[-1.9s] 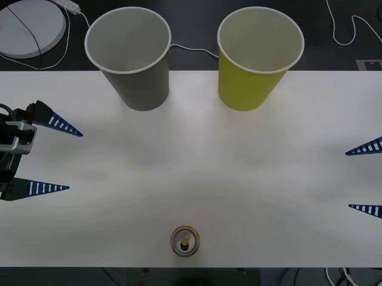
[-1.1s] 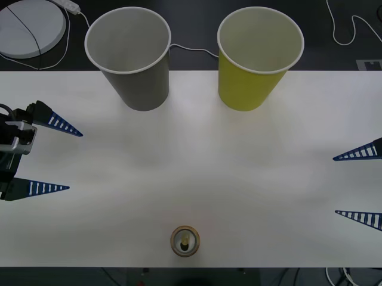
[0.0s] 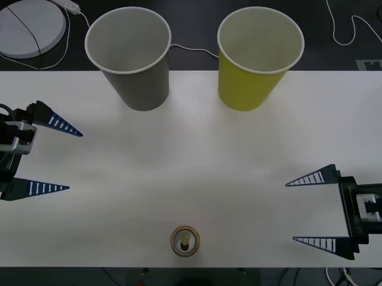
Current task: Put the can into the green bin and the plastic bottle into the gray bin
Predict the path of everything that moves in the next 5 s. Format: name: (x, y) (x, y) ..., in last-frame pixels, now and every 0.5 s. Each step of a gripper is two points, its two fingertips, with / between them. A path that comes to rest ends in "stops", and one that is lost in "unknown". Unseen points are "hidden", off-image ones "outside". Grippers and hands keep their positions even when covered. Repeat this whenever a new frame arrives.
orange and red can: (185, 241) (185, 241) (185, 241) (185, 241) (185, 241) (185, 241) (185, 241) (185, 240) (185, 239) (194, 232) (213, 217)
robot's right gripper: (295, 237)/(288, 187) (277, 247)/(269, 199) (250, 249)/(246, 203) (226, 253)/(222, 207) (208, 258)/(206, 213) (198, 264)/(196, 218) (184, 265)/(184, 220) (171, 263)/(173, 220) (173, 246)/(173, 235) (182, 241)/(182, 230) (204, 230)/(203, 219)

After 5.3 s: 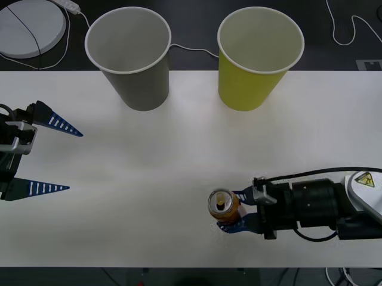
orange and red can: (225, 207) (258, 191) (302, 161) (344, 113) (344, 60) (309, 25) (284, 12) (270, 21) (260, 45) (249, 68) (246, 76)
robot's right gripper: (215, 220)/(215, 209) (242, 199)/(244, 190) (282, 171)/(286, 164) (328, 126)/(335, 121) (328, 70)/(334, 66) (294, 37)/(301, 33) (270, 26)/(277, 21) (262, 21)/(271, 13) (256, 28)/(282, 2) (279, 31)/(301, 5) (308, 75)/(322, 36)

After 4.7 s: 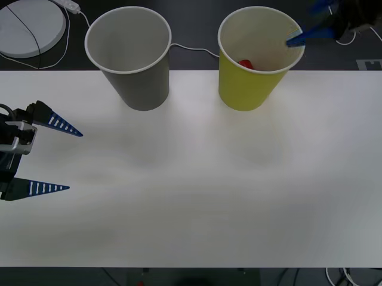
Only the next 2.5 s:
robot's right gripper: (288, 42)/(309, 12) (316, 92)/(327, 50) (334, 136)/(339, 89) (350, 167)/(351, 118) (360, 181)/(362, 132) (364, 187)/(364, 137)

